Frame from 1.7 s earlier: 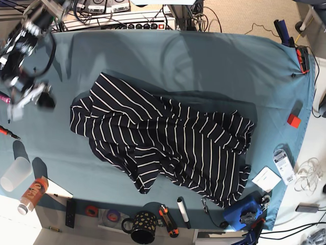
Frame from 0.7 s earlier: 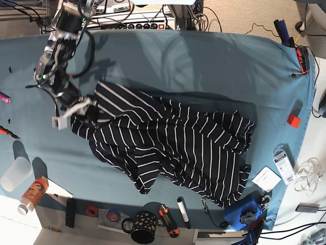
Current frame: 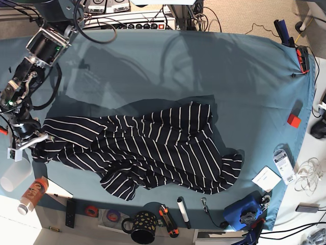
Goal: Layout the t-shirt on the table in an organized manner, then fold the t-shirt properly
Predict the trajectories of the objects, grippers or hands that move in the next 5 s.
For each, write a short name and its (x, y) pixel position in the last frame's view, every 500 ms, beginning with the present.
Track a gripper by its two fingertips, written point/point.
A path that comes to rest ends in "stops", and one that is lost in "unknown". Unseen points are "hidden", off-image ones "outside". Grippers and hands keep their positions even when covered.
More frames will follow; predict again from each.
robot's left gripper: (318, 141)/(313, 137) (259, 117)/(254, 112) (225, 129)/(214, 120) (219, 129)/(208, 121) (214, 126)/(203, 120) (214, 136)/(213, 135) (229, 151)/(228, 150) (245, 158)/(244, 157) (237, 134)/(227, 124) (239, 127)/(229, 117) (241, 126)/(230, 118)
robot's right gripper: (44, 150)/(43, 150) (44, 141)/(44, 141) (46, 138)/(45, 138) (46, 138)/(45, 138) (46, 137)/(45, 137) (46, 136)/(45, 136) (42, 134)/(41, 133) (39, 134)/(38, 133) stops

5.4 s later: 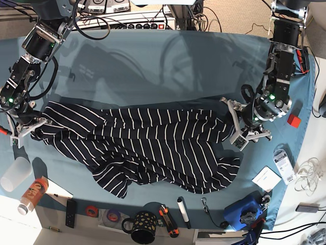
navy striped t-shirt: (143, 145) (143, 145) (145, 143) (150, 134) (151, 132) (151, 132) (151, 132) (141, 121) stops
robot's left gripper: (235, 140)/(224, 132) (233, 134)/(232, 134) (233, 119)/(232, 118) (238, 70)/(237, 70) (241, 69)/(240, 68) (241, 69)/(240, 68) (240, 71)/(239, 71) stops
robot's right gripper: (41, 127)/(40, 127) (43, 126)/(41, 126) (41, 140)/(36, 139) (33, 98)/(29, 96) (44, 98)/(40, 96) (63, 111)/(57, 110) (54, 99)/(54, 99) (47, 60)/(46, 60) (53, 55)/(46, 54) (40, 73)/(32, 72) (63, 69)/(53, 71)

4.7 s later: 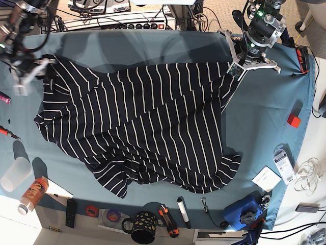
navy striped t-shirt: (141, 121) (141, 121) (146, 128) (148, 138) (138, 164) (144, 199) (165, 211) (162, 212) (159, 199) (165, 165) (171, 137)
robot's left gripper: (238, 73)/(238, 72) (238, 73)/(238, 73) (238, 73)/(237, 73) (237, 91)/(236, 90) (237, 166)/(236, 166) outside outside outside (277, 225)/(276, 225) (270, 154)/(269, 154) (285, 91)/(284, 90)
robot's right gripper: (52, 72)/(44, 72) (61, 68)/(57, 69) (51, 90)/(50, 90) (28, 127)/(27, 127) (44, 175)/(43, 175) outside outside outside (15, 216)/(15, 216) (44, 151)/(44, 151) (66, 81)/(65, 81)

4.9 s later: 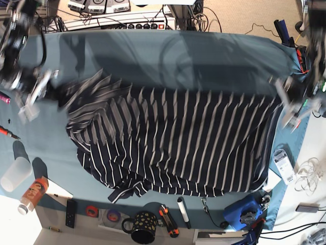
navy striped t-shirt: (170, 139) (173, 129) (176, 118) (179, 110) (179, 110) (179, 110) (176, 109) (174, 108) stops
robot's left gripper: (279, 103)/(279, 103) (285, 54)/(285, 54) (290, 48)/(289, 48) (294, 51)/(284, 46) (295, 53)/(284, 49) (294, 56)/(283, 52) stops
robot's right gripper: (62, 95)/(62, 95) (75, 45)/(75, 46) (74, 36)/(73, 36) (77, 38)/(71, 42) (45, 89)/(38, 91) (74, 97)/(68, 98) (88, 95)/(87, 95) (73, 65)/(72, 65) (67, 56)/(60, 57) (48, 104)/(39, 105) (76, 135)/(67, 136)

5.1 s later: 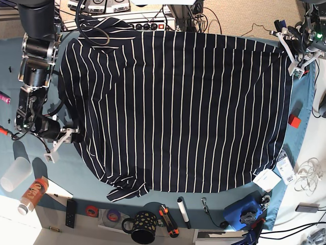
navy striped t-shirt: (173, 108) (170, 109) (168, 110) (168, 110) (168, 110) (167, 111) stops
robot's left gripper: (293, 57)/(283, 53) (291, 57)/(281, 54) (291, 69)/(280, 66) (292, 69)/(281, 66) (294, 70)/(283, 67) (302, 81)/(291, 77) (307, 91)/(296, 86) (305, 87)/(294, 83) (287, 83)/(275, 80) (284, 101)/(273, 100) (279, 92)/(266, 93)
robot's right gripper: (82, 135)/(73, 136) (62, 139)/(60, 139) (67, 136)/(60, 137) (33, 158)/(27, 157) (20, 106)/(17, 105) (41, 63)/(38, 62) (70, 42)/(65, 43) (96, 39)/(91, 41) (101, 32)/(96, 34) stops

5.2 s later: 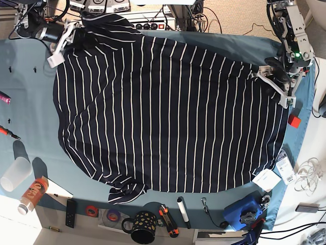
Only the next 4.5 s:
navy striped t-shirt: (167, 113) (166, 109) (166, 107) (166, 109) (166, 114) (165, 121) (165, 125) (165, 129) stops
robot's left gripper: (276, 92)/(264, 93) (272, 89)/(271, 89) (275, 81)/(274, 81) (275, 82)/(274, 82) (276, 98)/(275, 98) (274, 112)/(274, 112) (276, 126)/(275, 126) (268, 130)/(256, 123) (275, 131)/(264, 123) (268, 128)/(257, 122)
robot's right gripper: (100, 32)/(97, 33) (105, 16)/(104, 16) (94, 28)/(93, 28) (76, 36)/(76, 37) (77, 43)/(76, 43) (65, 76)/(64, 76) (65, 99)/(64, 99) (72, 109)/(72, 109) stops

